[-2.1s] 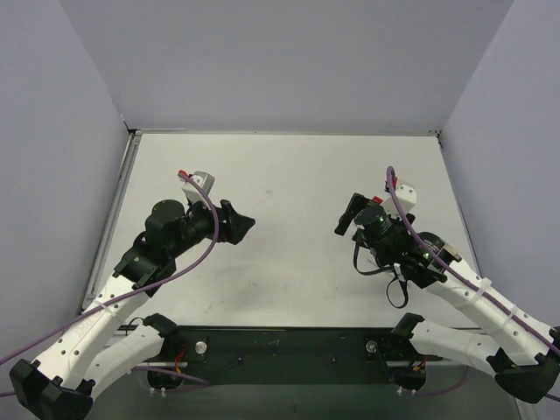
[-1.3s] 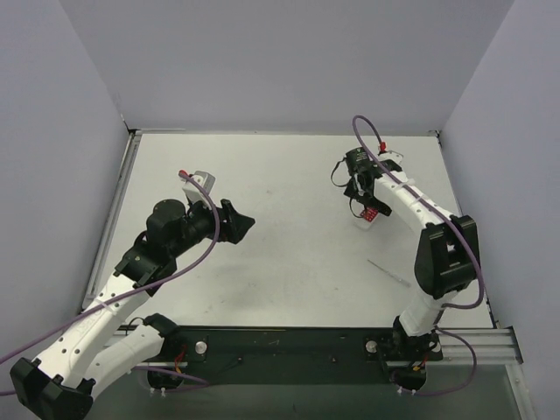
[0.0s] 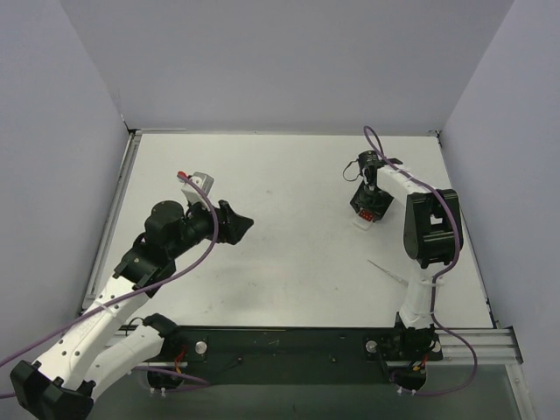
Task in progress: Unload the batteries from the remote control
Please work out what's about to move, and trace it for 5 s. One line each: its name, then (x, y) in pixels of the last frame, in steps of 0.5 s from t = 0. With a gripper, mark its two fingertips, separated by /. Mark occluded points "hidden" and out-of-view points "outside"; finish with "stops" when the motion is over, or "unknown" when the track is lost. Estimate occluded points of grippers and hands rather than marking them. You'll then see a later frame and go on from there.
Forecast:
white remote with red button face: (369, 213) (323, 213) (280, 237) (270, 239) (273, 240) (276, 241) (285, 242) (290, 237) (284, 232) (279, 227) (273, 225)
robot's left gripper: (232, 213)/(252, 219) (223, 215)/(240, 211) (244, 212)/(256, 208) (262, 224)/(267, 222) (265, 228)/(267, 227) (262, 228)/(265, 226) (250, 229)/(260, 220) (244, 223)/(254, 219) (260, 224)/(266, 222) (267, 221)/(271, 217) (269, 215)/(269, 214)
robot's right gripper: (360, 213)/(374, 220) (317, 223)/(334, 221) (279, 250)/(294, 242) (269, 253)/(284, 243) (264, 257)/(284, 241) (274, 252)/(279, 246) (283, 245)/(289, 242) (300, 236)/(306, 235) (290, 229)/(294, 228) (282, 226)/(285, 227) (281, 226)/(283, 226)

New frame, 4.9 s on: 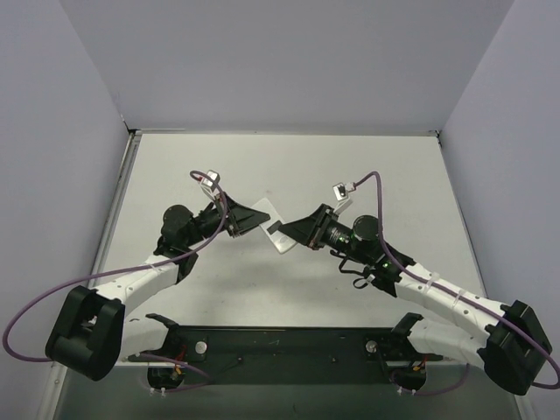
small white battery cover: (284, 244) (282, 240) (281, 244) (282, 246) (284, 249) (288, 255) (298, 267) stops
robot's left gripper: (269, 217)/(269, 216) (264, 214)/(265, 214) (265, 220)/(266, 219) (265, 220)/(266, 219) (267, 221)/(268, 220) (269, 226)/(271, 224) (265, 224)/(267, 223) (268, 219)/(271, 218) (276, 222)/(279, 221) (265, 224)/(281, 219) (205, 214)/(224, 200)
robot's right gripper: (280, 228)/(283, 228) (289, 231)/(297, 235) (280, 240)/(287, 245) (277, 243)/(281, 246) (281, 245)/(284, 247) (285, 249)/(289, 252) (302, 247)/(305, 250) (311, 253)/(321, 260) (320, 256)/(332, 262) stops

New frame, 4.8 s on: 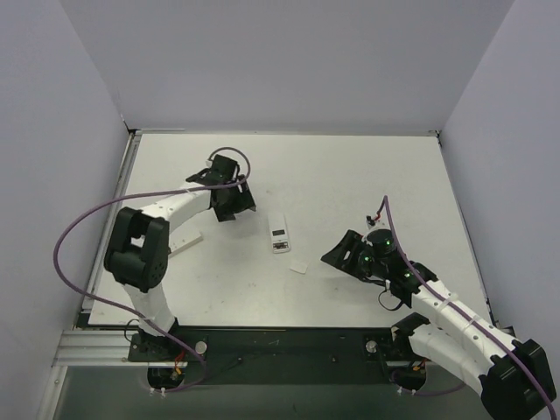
slim white remote: (178, 249) (178, 249) (178, 249) (178, 249) (179, 251) (195, 245) (242, 236) (283, 228) (289, 226) stops
robot's left gripper: (234, 218)/(253, 209) (164, 233)/(174, 211) (164, 257)/(171, 236) (164, 261)/(170, 241) (168, 258)/(171, 249) (180, 251)/(182, 242) (248, 216)/(249, 210) (282, 222)/(282, 217) (288, 216)/(287, 212) (285, 210)/(284, 208) (275, 211)/(282, 210)
robot's right gripper: (323, 258)/(336, 264) (324, 258)/(337, 264) (327, 260)/(341, 266) (328, 259)/(342, 264) (328, 259)/(342, 264) (328, 259)/(342, 264) (310, 249)/(322, 252) (297, 240)/(305, 244) (286, 243)/(291, 246) (288, 243)/(292, 244) (291, 253)/(298, 250)

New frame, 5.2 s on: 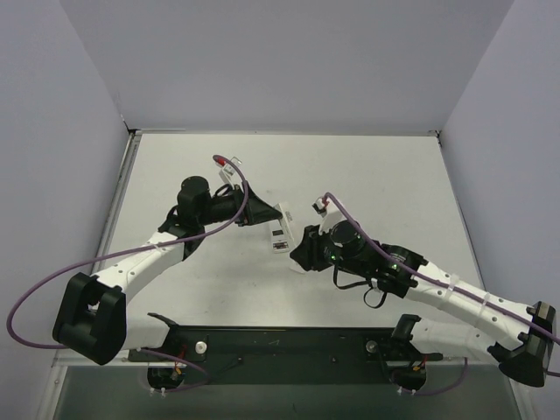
slim white remote: (290, 230) (291, 231) (289, 230) (291, 234) (295, 232) (295, 224) (296, 218) (298, 218) (300, 223) (305, 220) (311, 214)
long white battery cover: (291, 230) (291, 231) (290, 230) (291, 234) (295, 232) (296, 224) (297, 218) (298, 218) (300, 223) (305, 220) (312, 214)
robot's left gripper: (274, 214)/(281, 213) (274, 215)/(282, 213) (276, 213)/(284, 210) (285, 211)/(288, 209) (292, 212)/(295, 210) (302, 229)/(306, 227) (291, 229)/(300, 224) (285, 216)/(296, 210) (294, 216)/(298, 214) (295, 223)/(299, 221) (291, 232)/(301, 227)
robot's right gripper: (292, 254)/(300, 250) (294, 252)/(303, 248) (291, 252)/(300, 248) (294, 251)/(303, 246) (298, 251)/(308, 247) (296, 239)/(306, 236) (296, 238)/(306, 235) (297, 238)/(306, 236) (299, 240)/(309, 238) (301, 245)/(310, 242) (303, 236)/(313, 234)

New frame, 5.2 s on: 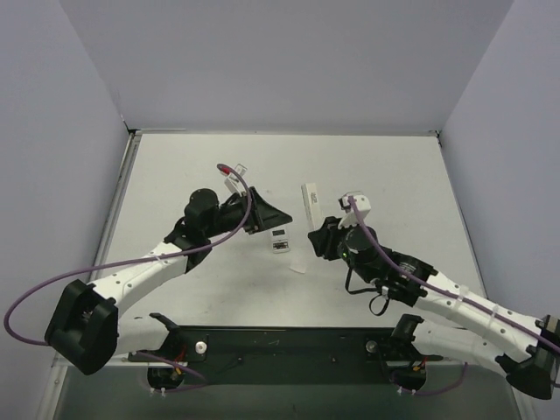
slim white remote: (313, 213) (296, 218) (295, 219) (292, 225) (290, 224) (288, 224) (289, 224) (290, 223) (292, 228) (297, 234) (311, 244)
long white battery cover: (314, 213) (297, 218) (297, 219) (294, 225) (291, 224) (289, 224) (290, 224) (291, 223) (293, 228) (298, 234) (314, 244)
robot's left gripper: (285, 220)/(292, 218) (289, 210)/(289, 215) (291, 210)/(288, 215) (293, 211)/(291, 215) (291, 210)/(290, 212) (287, 209)/(286, 209) (286, 211)/(286, 210) (283, 210)/(283, 210) (283, 216)/(284, 215) (286, 223)/(289, 222) (306, 232)/(309, 230)
robot's right gripper: (310, 234)/(319, 232) (296, 245)/(303, 240) (292, 247)/(298, 243) (292, 255)/(297, 250) (293, 255)/(303, 245) (296, 251)/(313, 224) (278, 256)/(292, 225) (290, 233)/(295, 226) (290, 240)/(296, 232) (297, 243)/(304, 237) (315, 250)/(323, 247)

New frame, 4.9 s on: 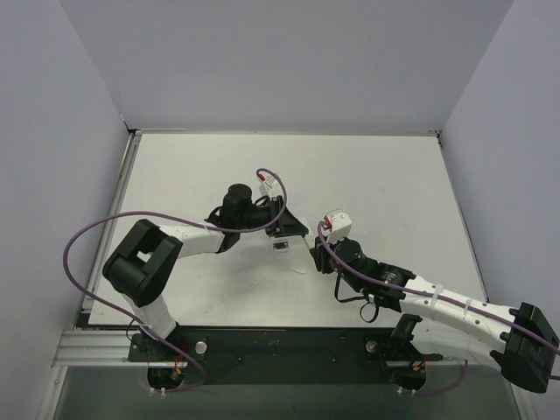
slim white remote: (310, 242) (318, 250) (314, 247) (306, 240) (301, 238) (290, 237) (276, 242) (265, 255) (255, 267) stops
long white battery cover: (312, 242) (322, 248) (322, 249) (322, 249) (322, 249) hidden hidden hidden (322, 249) stops
robot's left gripper: (303, 231)/(307, 229) (308, 235)/(312, 234) (308, 235)/(311, 234) (301, 226)/(302, 227) (296, 226)/(297, 228) (269, 208)/(282, 214) (193, 215)/(217, 204) (185, 249)/(205, 233) (189, 249)/(208, 232) (192, 248)/(211, 232) (197, 248)/(214, 232)
robot's right gripper: (313, 249)/(320, 246) (338, 251)/(350, 251) (334, 253)/(352, 252) (308, 256)/(329, 249) (305, 261)/(312, 256) (299, 256)/(307, 253) (270, 268)/(281, 264) (257, 281)/(268, 278) (253, 285)/(268, 280) (281, 252)/(299, 249) (358, 246)/(374, 237)

